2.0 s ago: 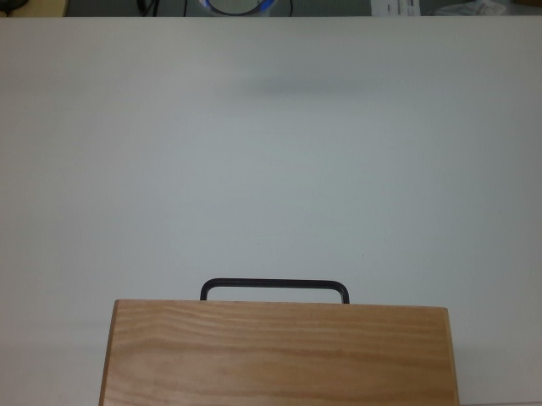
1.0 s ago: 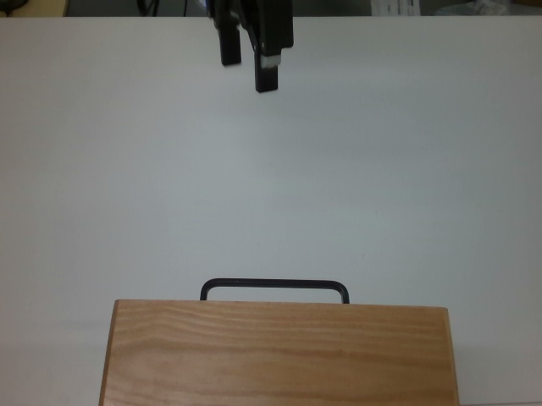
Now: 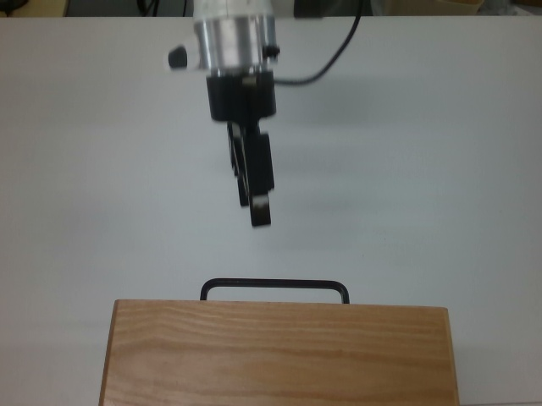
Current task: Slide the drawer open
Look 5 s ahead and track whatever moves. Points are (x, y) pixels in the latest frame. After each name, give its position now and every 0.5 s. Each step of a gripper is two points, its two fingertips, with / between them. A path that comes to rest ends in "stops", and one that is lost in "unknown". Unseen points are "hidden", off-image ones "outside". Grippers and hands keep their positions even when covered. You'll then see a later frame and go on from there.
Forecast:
wooden drawer with black handle: (279, 399) (279, 399) (279, 399) (279, 395) (280, 368) (281, 309) (281, 243) (281, 211) stops
gripper: (250, 206)/(261, 224) (258, 261)/(271, 283) (265, 285)/(273, 296) (269, 289)/(273, 294) (270, 263)/(274, 268) (272, 207)/(276, 215) (271, 141)/(277, 150) (271, 111)/(278, 120) (269, 105)/(281, 119) (250, 74)/(290, 103) (210, 17)/(277, 27)

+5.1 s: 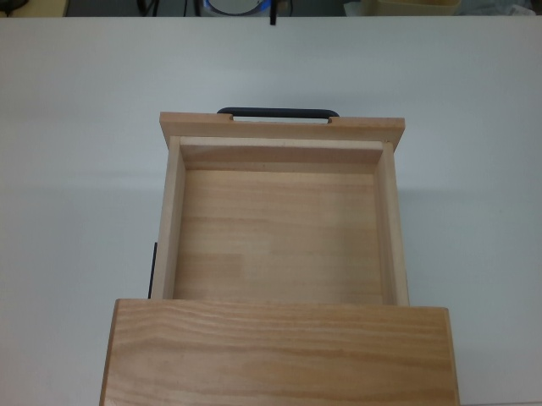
gripper: (202, 12)/(270, 21) (193, 9)/(261, 10) (189, 11)/(257, 12) (159, 16)/(226, 7) (160, 16)/(228, 7) (160, 14)/(228, 9) (163, 17)/(230, 12) (164, 25)/(230, 20) (160, 24)/(227, 20) (162, 24)/(229, 21) (161, 28)/(229, 25)

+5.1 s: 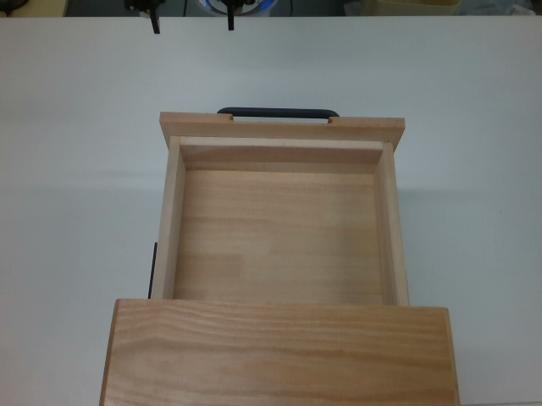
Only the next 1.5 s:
gripper: (161, 29)/(228, 26) (167, 32)/(234, 28) (171, 39)/(237, 35) (176, 43)/(241, 39)

